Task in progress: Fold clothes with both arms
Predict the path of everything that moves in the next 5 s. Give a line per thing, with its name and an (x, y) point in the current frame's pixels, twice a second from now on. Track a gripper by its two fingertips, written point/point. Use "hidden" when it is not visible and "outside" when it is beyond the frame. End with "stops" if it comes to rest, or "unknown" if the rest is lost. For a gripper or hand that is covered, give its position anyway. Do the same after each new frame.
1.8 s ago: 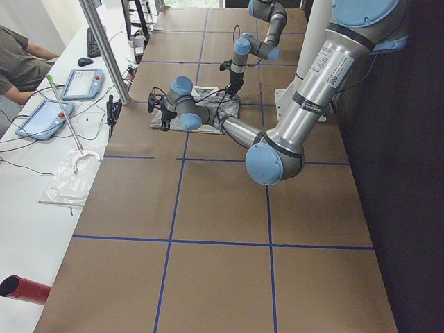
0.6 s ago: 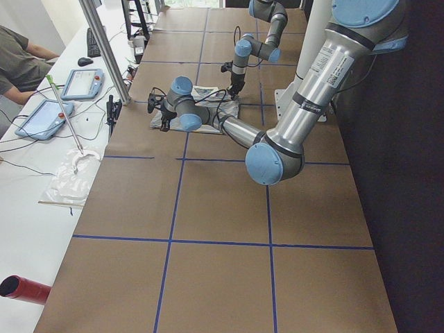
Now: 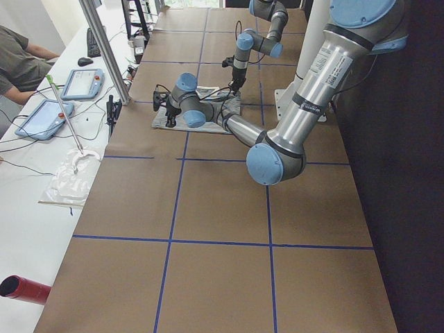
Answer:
striped shirt: (199, 110) (200, 109) (201, 109) (201, 109) (201, 108) (201, 108) (202, 107) (197, 106) (192, 106) stops
robot's left gripper: (168, 127)/(168, 117) (207, 123)/(205, 113) (235, 128)/(231, 118) (247, 130)/(243, 122) (247, 128)/(244, 123) (241, 122)/(241, 121) (244, 103)/(243, 103) (210, 98)/(210, 98) (184, 108)/(184, 108) (166, 118)/(166, 116) (163, 113)/(162, 104)
robot's right gripper: (235, 96)/(235, 96) (237, 91)/(237, 91) (237, 91)/(237, 90) (237, 90)/(237, 90) (237, 90)/(237, 90) (237, 90)/(237, 90) (238, 80)/(239, 80) (210, 75)/(210, 75) (185, 80)/(185, 80) (170, 85)/(177, 82) (165, 76)/(176, 73)

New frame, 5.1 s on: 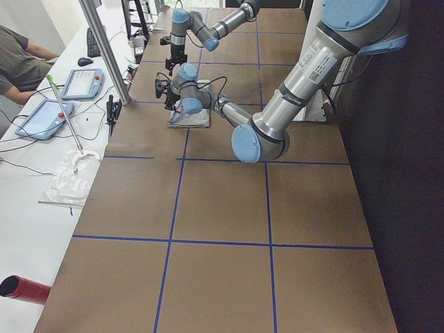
robot's left gripper: (167, 110)/(167, 104) (179, 109)/(179, 109) (180, 111)/(180, 111) (180, 112)/(180, 112) (180, 112)/(180, 112) (179, 111)/(179, 111) (161, 115)/(161, 115) (139, 119)/(139, 119) (124, 152)/(124, 152) (131, 180)/(134, 175) (139, 208)/(148, 193)
robot's right gripper: (172, 78)/(181, 74) (193, 90)/(195, 89) (190, 94)/(190, 94) (180, 94)/(180, 94) (164, 84)/(164, 84) (163, 72)/(163, 72) (174, 64)/(174, 64) (177, 59)/(177, 59) (179, 39)/(179, 39) (190, 18)/(190, 18) (205, 13)/(206, 10)

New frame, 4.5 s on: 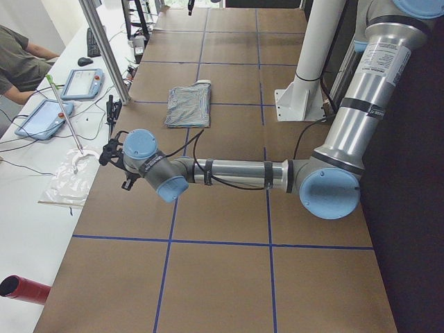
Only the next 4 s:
robot's left gripper: (131, 182)/(135, 176) (140, 210)/(149, 194) (163, 233)/(175, 211) (177, 240)/(189, 218) (179, 236)/(191, 215) (176, 227)/(189, 206) (186, 219)/(198, 198) (193, 225)/(203, 203) (194, 229)/(201, 206)
robot's right gripper: (191, 18)/(191, 17) (207, 13)/(207, 9) (221, 11)/(220, 6) stops

